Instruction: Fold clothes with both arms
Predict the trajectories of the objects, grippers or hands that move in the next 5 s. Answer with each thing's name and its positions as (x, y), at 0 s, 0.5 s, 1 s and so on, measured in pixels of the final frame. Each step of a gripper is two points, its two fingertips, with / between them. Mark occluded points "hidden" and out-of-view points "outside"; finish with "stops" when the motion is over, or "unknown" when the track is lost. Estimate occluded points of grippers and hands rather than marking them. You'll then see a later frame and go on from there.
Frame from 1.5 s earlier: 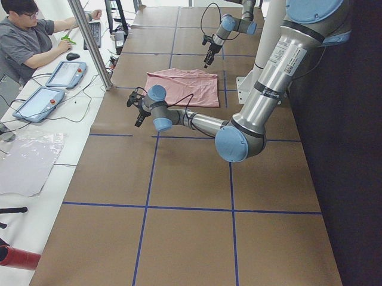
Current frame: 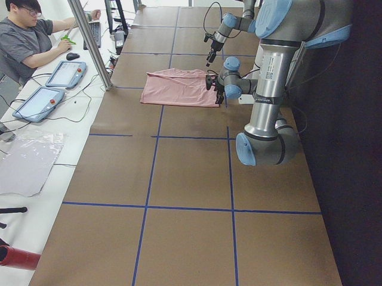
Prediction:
robot's left gripper: (217, 104)/(215, 93) (217, 108)/(215, 99) (216, 107)/(215, 99) (217, 107)/(216, 99) (218, 107)/(217, 100) (218, 107)/(217, 102) stops
robot's right gripper: (207, 67)/(208, 61) (208, 67)/(208, 61) (208, 67)/(208, 61) (208, 67)/(208, 61) (208, 67)/(208, 62) (208, 67)/(208, 62) (209, 69)/(210, 63) (215, 75)/(218, 70) (215, 77)/(218, 74) stops

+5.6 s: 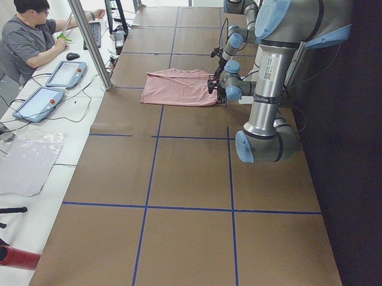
pink shirt: (181, 88) (181, 88) (181, 88) (181, 87) (182, 87) (189, 88) (196, 90) (194, 92) (190, 93) (188, 92) (186, 92)
robot's left gripper: (218, 103)/(218, 103) (218, 103)/(218, 103) (218, 103)/(217, 103) (218, 102)/(218, 102) (220, 91)/(220, 91) (228, 76)/(228, 75) (216, 75)/(216, 74) (186, 83)/(186, 83) (167, 100)/(167, 100) (162, 105)/(164, 97) (162, 103)/(165, 92)
robot's right gripper: (215, 80)/(218, 77) (214, 80)/(217, 76) (214, 78)/(215, 77) (214, 78)/(215, 77) (216, 70)/(216, 70) (223, 57)/(223, 56) (220, 56)/(220, 56) (192, 64)/(192, 64) (170, 76)/(170, 75) (165, 77)/(169, 72) (165, 75)/(170, 69)

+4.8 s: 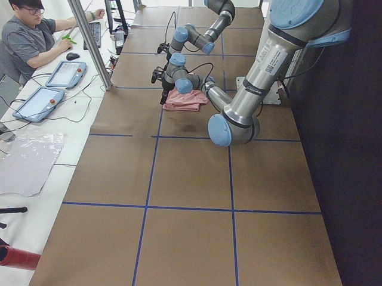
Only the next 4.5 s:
robot's left gripper: (162, 104)/(164, 94) (162, 104)/(166, 93) (152, 123)/(161, 112) (142, 161)/(155, 149) (148, 204)/(158, 185) (171, 219)/(176, 197) stops
robot's right gripper: (165, 77)/(170, 70) (166, 70)/(170, 63) (176, 43)/(177, 36) (186, 20)/(185, 13) (192, 10)/(192, 5) (202, 8)/(203, 2) stops

